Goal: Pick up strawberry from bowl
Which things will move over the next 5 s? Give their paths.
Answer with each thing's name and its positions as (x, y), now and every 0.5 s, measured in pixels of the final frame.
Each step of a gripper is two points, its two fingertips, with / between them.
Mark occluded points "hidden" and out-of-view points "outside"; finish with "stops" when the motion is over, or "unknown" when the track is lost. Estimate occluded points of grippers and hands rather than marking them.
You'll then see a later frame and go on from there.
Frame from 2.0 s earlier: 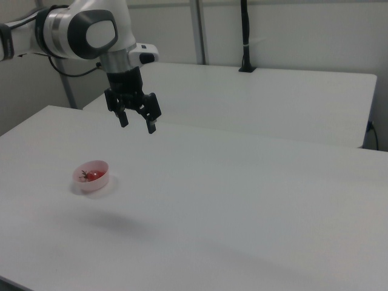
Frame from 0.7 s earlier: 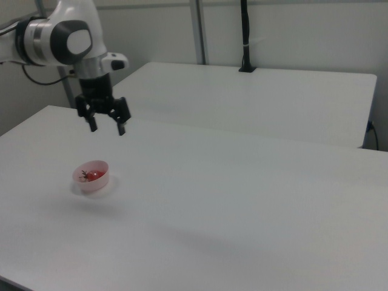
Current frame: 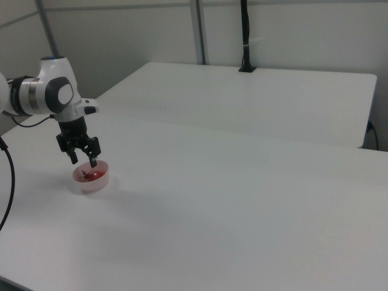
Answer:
pink bowl: (91, 176) (92, 176) (92, 178) (91, 182) (89, 181) (87, 179) (84, 177) (81, 178) (81, 179) (81, 180) (78, 181)
gripper: (94, 166)/(77, 163) (98, 173)/(81, 170) (101, 174)/(85, 171) (104, 166)/(87, 163) (105, 179)/(87, 176) (108, 182)/(90, 179) (106, 183)/(90, 180) (105, 172)/(88, 170) (100, 172)/(82, 170) (97, 172)/(80, 170) (96, 174)/(78, 173)

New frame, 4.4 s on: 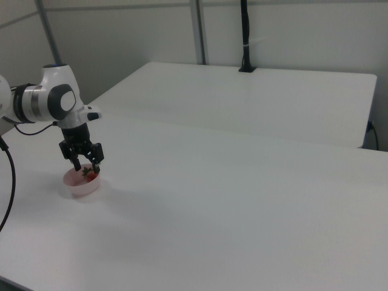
red strawberry: (90, 176) (86, 177) (82, 178) (79, 179) (79, 179) (79, 179) (79, 179) (78, 179) (76, 179) (76, 177) (75, 171)
pink bowl: (82, 179) (79, 181) (75, 182) stops
gripper: (97, 172)/(80, 170) (97, 173)/(79, 172) (93, 175)/(75, 174) (93, 172)/(75, 171) (87, 170)/(68, 170) (84, 176)/(65, 176) (86, 179)/(67, 180) (87, 182)/(68, 184) (83, 185)/(73, 186) (82, 185)/(74, 185) (81, 181)/(74, 181)

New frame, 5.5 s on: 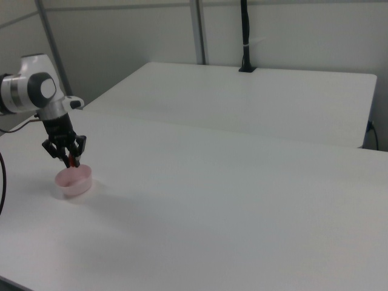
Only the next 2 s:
red strawberry: (72, 161) (122, 168) (161, 176) (174, 189) (167, 190)
gripper: (78, 167)/(70, 167) (114, 161)/(106, 162) (172, 187)/(164, 187) (184, 199)/(170, 198) (173, 146)/(148, 142)

